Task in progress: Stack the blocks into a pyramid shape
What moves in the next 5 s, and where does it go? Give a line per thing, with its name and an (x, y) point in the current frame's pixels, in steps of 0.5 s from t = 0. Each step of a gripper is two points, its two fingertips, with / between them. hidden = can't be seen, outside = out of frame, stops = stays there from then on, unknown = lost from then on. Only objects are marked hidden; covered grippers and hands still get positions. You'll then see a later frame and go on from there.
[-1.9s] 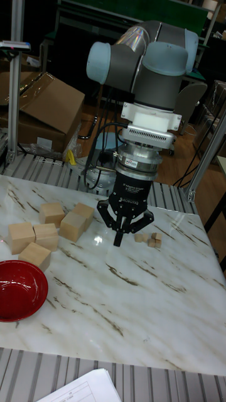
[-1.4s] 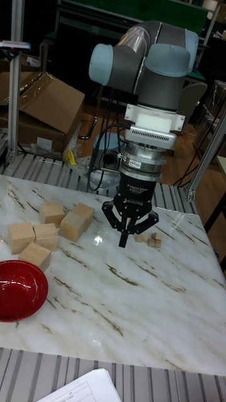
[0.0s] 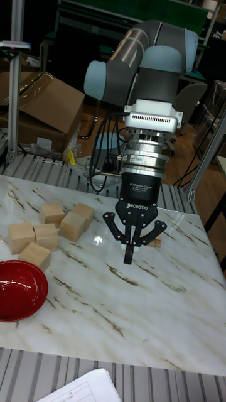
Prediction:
black two-finger gripper: (126, 263)/(129, 263) (123, 254)/(127, 254) (121, 244)/(124, 245) (122, 236)/(125, 236) (124, 224)/(127, 225) (132, 224)/(135, 224) (140, 223)/(143, 223) (144, 222)/(146, 223) (147, 222)/(149, 223) (145, 221)/(147, 222) (138, 219)/(140, 220)

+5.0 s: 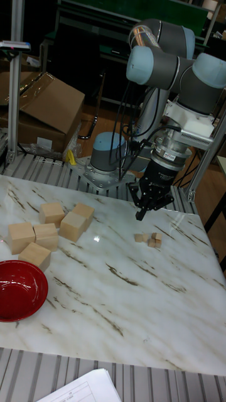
black two-finger gripper: (138, 219)/(140, 220) (142, 215)/(144, 215) (145, 211)/(148, 211) (135, 208)/(136, 208) (131, 207)/(132, 207) (135, 215)/(136, 214) (139, 220)/(140, 219) (140, 219)/(141, 218) (143, 219)/(144, 218) (148, 220)/(149, 218) (152, 220)/(152, 218)

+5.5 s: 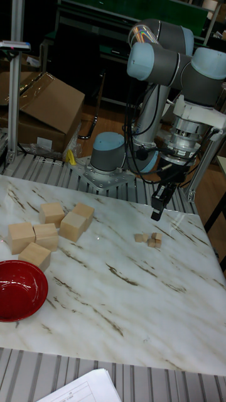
black two-finger gripper: (155, 219)/(155, 218) (152, 215)/(153, 213) (151, 212)/(151, 211) (152, 216)/(153, 215) (154, 221)/(154, 219) (153, 218)/(153, 217) (152, 215)/(152, 214) (150, 213)/(151, 212) (148, 212)/(149, 211) (148, 218)/(148, 217) (147, 221)/(147, 220)

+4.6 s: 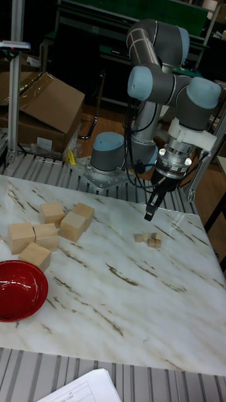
black two-finger gripper: (148, 220)/(148, 218) (147, 222)/(147, 220) (145, 224)/(146, 223) (145, 225)/(146, 224) (145, 226)/(145, 225) (144, 227)/(145, 225) (143, 229)/(143, 226) (142, 232)/(142, 227) (141, 235)/(141, 228) (141, 237)/(140, 231) (141, 241)/(140, 234)

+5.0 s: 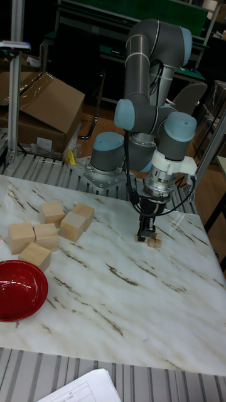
white printed paper sheets: (87, 390) (87, 390) (87, 390) (87, 390) (84, 390) (77, 390) (71, 390) (67, 390) hidden hidden hidden
black two-finger gripper: (141, 241)/(140, 234) (141, 241)/(140, 235) (140, 242)/(139, 236) (140, 242)/(139, 236) (138, 242)/(138, 236) (137, 242)/(137, 236) (135, 242)/(135, 236) (136, 243)/(135, 236) (139, 243)/(138, 237) (140, 243)/(140, 237) (139, 241)/(139, 235)

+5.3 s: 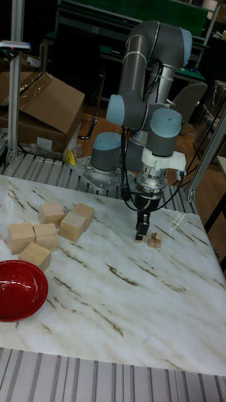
small wooden cube: (138, 239) (138, 238) (138, 238) (137, 238) (136, 239) (133, 240) (130, 241) (126, 243) (122, 243) (118, 242) (115, 242)
black two-finger gripper: (139, 240)/(138, 233) (138, 240)/(138, 235) (137, 240)/(137, 236) (136, 241)/(137, 236) (135, 241)/(136, 237) (133, 243)/(133, 238) (129, 244)/(129, 240) (125, 246)/(126, 241) (121, 246)/(122, 241) (117, 245)/(118, 240) (115, 244)/(115, 240)

